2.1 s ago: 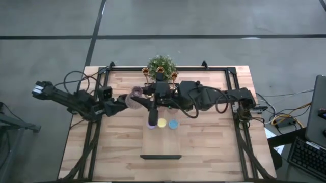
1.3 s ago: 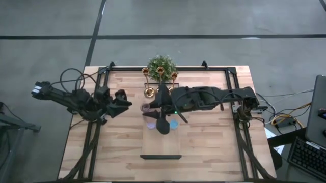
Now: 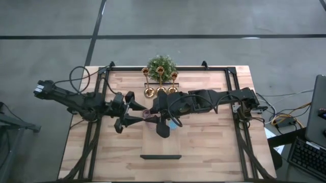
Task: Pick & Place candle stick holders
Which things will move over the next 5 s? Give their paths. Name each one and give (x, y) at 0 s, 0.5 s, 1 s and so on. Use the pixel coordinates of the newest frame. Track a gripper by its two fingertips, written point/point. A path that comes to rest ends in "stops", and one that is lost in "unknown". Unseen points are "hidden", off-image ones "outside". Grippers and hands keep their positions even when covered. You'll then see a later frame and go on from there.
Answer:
robot's left gripper: (145, 108)/(142, 118) (151, 111)/(148, 121) (151, 109)/(148, 118) (150, 108)/(147, 116) (150, 106)/(147, 114) (148, 105)/(146, 112) stops

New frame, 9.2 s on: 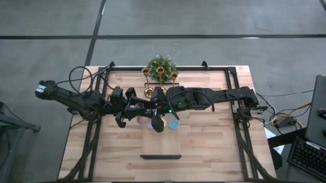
robot's right gripper: (139, 113)/(139, 110) (138, 114)/(139, 110) (136, 115)/(137, 111) (137, 116)/(137, 112) (138, 116)/(138, 112) (138, 117)/(138, 111) (138, 118)/(138, 109) (138, 116)/(139, 106) (138, 116)/(140, 106) (141, 119)/(142, 109) (146, 120)/(147, 110)

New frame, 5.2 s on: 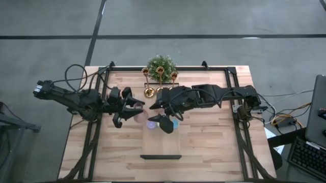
pink ribbed glass candle holder: (140, 113) (141, 110) (141, 108) (143, 109) (143, 106) (147, 106) (150, 107) stops
robot's left gripper: (142, 103)/(140, 109) (143, 99)/(143, 106) (143, 98)/(144, 105) (145, 101)/(146, 107) (145, 98)/(147, 104) (149, 98)/(151, 103) (153, 99)/(155, 104) (154, 99)/(156, 105) (150, 96)/(153, 103) (140, 101)/(140, 104) (126, 98)/(126, 98)
robot's right gripper: (148, 119)/(150, 109) (155, 115)/(155, 106) (157, 112)/(158, 102) (157, 111)/(158, 102) (157, 111)/(158, 102) (156, 109)/(158, 100) (156, 109)/(158, 100) (156, 109)/(158, 100) (156, 109)/(158, 100) (157, 104)/(157, 103) (163, 103)/(163, 103)

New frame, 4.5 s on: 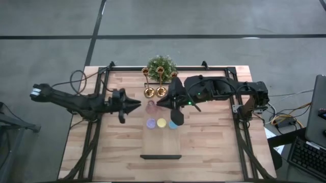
robot's left gripper: (140, 101)/(140, 104) (126, 98)/(126, 98) (119, 98)/(119, 98) (121, 96)/(121, 97) (122, 100)/(122, 101) (126, 101)/(126, 101) stops
robot's right gripper: (157, 104)/(157, 103) (163, 103)/(163, 103) (192, 95)/(192, 95) (200, 100)/(200, 100) (205, 108)/(205, 108) (206, 111)/(206, 111) stops

